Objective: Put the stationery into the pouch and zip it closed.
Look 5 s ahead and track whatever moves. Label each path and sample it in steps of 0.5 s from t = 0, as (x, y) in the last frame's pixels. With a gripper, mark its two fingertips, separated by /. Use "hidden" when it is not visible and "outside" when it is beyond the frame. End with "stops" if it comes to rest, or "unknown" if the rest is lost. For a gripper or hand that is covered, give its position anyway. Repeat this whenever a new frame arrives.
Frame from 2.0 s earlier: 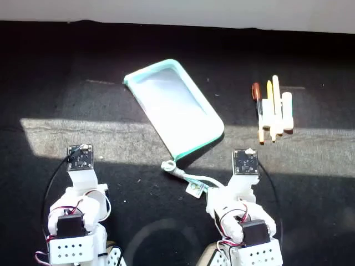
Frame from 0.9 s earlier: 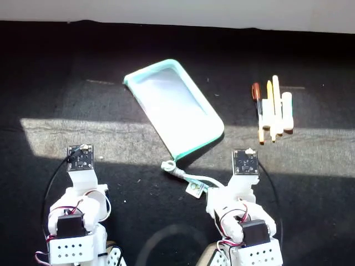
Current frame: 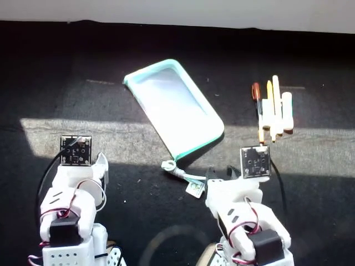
clear pouch with teal trim: (174, 109) (174, 109) (174, 109) (173, 108) (173, 106) (172, 97) (172, 94) (172, 103) (172, 112) (172, 115) (171, 116)
left gripper: (93, 155)/(101, 153) (89, 157)/(98, 155) (82, 161)/(91, 160) (83, 162)/(92, 160) (83, 162)/(92, 160) (92, 138)/(101, 136) (103, 119)/(111, 117) (111, 118)/(120, 116) (119, 117)/(128, 115) (98, 125)/(107, 123) (89, 133)/(97, 131)
right gripper: (211, 168)/(230, 166) (183, 169)/(204, 162) (168, 168)/(185, 159) (166, 172)/(180, 162) (171, 160)/(178, 155) (170, 135)/(176, 131) (171, 126)/(177, 122) (177, 144)/(183, 140) (183, 163)/(190, 159) (187, 172)/(193, 168) (189, 177)/(195, 173)

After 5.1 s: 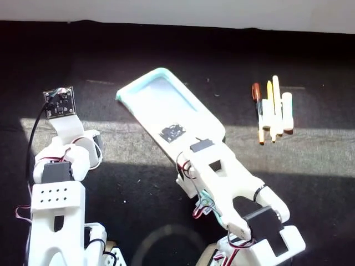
clear pouch with teal trim: (171, 116) (173, 114) (169, 107) (162, 98) (156, 90) (150, 89) (152, 100) stops
left gripper: (89, 135)/(98, 132) (97, 135)/(105, 133) (101, 119)/(108, 117) (104, 99)/(110, 95) (107, 78)/(112, 74) (109, 90)/(115, 88) (58, 132)/(67, 129) (73, 136)/(82, 134) (119, 156)/(129, 156) (138, 155)/(149, 155) (141, 151)/(150, 151)
right gripper: (189, 177)/(195, 173) (194, 166)/(200, 163) (184, 145)/(190, 141) (169, 121)/(175, 117) (154, 96)/(161, 92) (144, 100)/(151, 95) (145, 153)/(151, 149) (156, 166)/(164, 160) (183, 137)/(196, 132) (188, 117)/(202, 114) (191, 120)/(204, 116)

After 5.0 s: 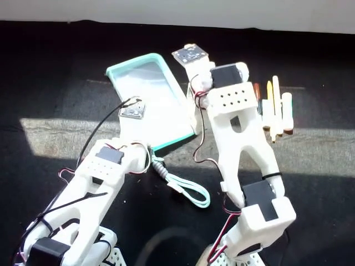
clear pouch with teal trim: (151, 101) (152, 100) (153, 99) (154, 98) (154, 98) (154, 98) (154, 98) (154, 98) (154, 98) (158, 99) (159, 98)
left gripper: (141, 151)/(150, 151) (140, 150)/(147, 150) (138, 148)/(144, 148) (132, 145)/(139, 145) (120, 140)/(129, 139) (108, 135)/(120, 133) (92, 136)/(104, 133) (83, 138)/(95, 135) (83, 138)/(95, 135) (130, 157)/(143, 158) (140, 153)/(153, 154)
right gripper: (191, 120)/(204, 116) (192, 122)/(204, 118) (192, 124)/(204, 120) (186, 130)/(199, 125) (171, 142)/(184, 135) (156, 154)/(169, 145) (145, 163)/(159, 153) (147, 164)/(158, 156) (151, 162)/(158, 157) (171, 158)/(177, 154) (176, 157)/(182, 153)

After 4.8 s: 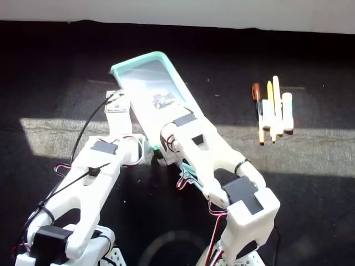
clear pouch with teal trim: (159, 98) (159, 98) (159, 98) (160, 91) (165, 89) (165, 88) (165, 87) (165, 85) (166, 83) (166, 79) (160, 83)
left gripper: (136, 153)/(150, 154) (145, 153)/(158, 154) (153, 151)/(158, 151) (148, 141)/(153, 140) (135, 137)/(140, 137) (134, 138)/(141, 138) (141, 135)/(148, 135) (148, 132)/(156, 132) (151, 128)/(157, 128) (154, 122)/(158, 122) (132, 115)/(136, 115)
right gripper: (176, 157)/(182, 153) (177, 156)/(183, 152) (177, 156)/(184, 152) (177, 156)/(184, 152) (178, 152)/(184, 148) (177, 150)/(184, 146) (177, 150)/(184, 146) (177, 150)/(184, 146) (177, 150)/(184, 146) (177, 149)/(183, 145) (187, 125)/(194, 122)

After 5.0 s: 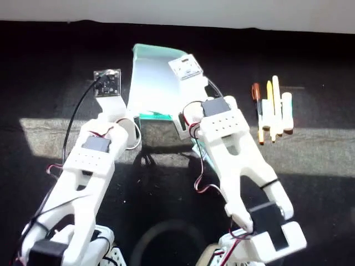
clear pouch with teal trim: (160, 83) (156, 90) (187, 105) (181, 120) (181, 120) (181, 120) (181, 120) (179, 119) (179, 116) (178, 114) (170, 113)
left gripper: (132, 115)/(136, 115) (115, 102)/(119, 102) (85, 106)/(88, 106) (102, 101)/(115, 99) (125, 100)/(143, 98) (133, 106)/(150, 108) (138, 114)/(155, 115) (137, 114)/(153, 115) (142, 110)/(155, 112) (148, 108)/(156, 110) (140, 110)/(145, 111)
right gripper: (187, 125)/(194, 122) (199, 100)/(207, 97) (216, 109)/(229, 105) (198, 122)/(211, 117) (198, 122)/(211, 117) (198, 122)/(211, 117) (198, 123)/(211, 118) (196, 123)/(210, 118) (197, 123)/(210, 118) (201, 121)/(214, 116) (207, 119)/(221, 115)

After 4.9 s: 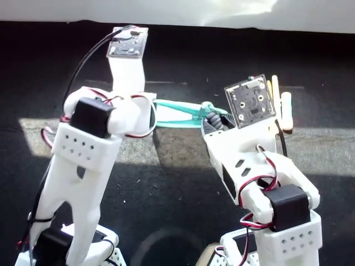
clear pouch with teal trim: (175, 114) (153, 113) (151, 114) (150, 114) (149, 115) (149, 115) (149, 115) (149, 114) (149, 113) (149, 113) (149, 110)
pen with red cap: hidden hidden hidden hidden (258, 113) hidden (258, 113) hidden hidden (237, 141) (233, 183)
left gripper: (146, 110)/(151, 111) (115, 111)/(120, 111) (115, 111)/(119, 111) (115, 110)/(119, 110) (114, 110)/(119, 110) (114, 110)/(119, 110) (114, 110)/(119, 110) (114, 109)/(119, 109) (114, 109)/(118, 109) (114, 108)/(118, 108) (113, 103)/(118, 103)
right gripper: (206, 119)/(220, 115) (212, 119)/(225, 116) (232, 117)/(249, 116) (252, 115)/(273, 115) (264, 109)/(287, 111) (249, 93)/(268, 94) (247, 94)/(263, 96) (251, 96)/(261, 97) (251, 89)/(257, 89) (238, 101)/(245, 101) (225, 157)/(231, 155)

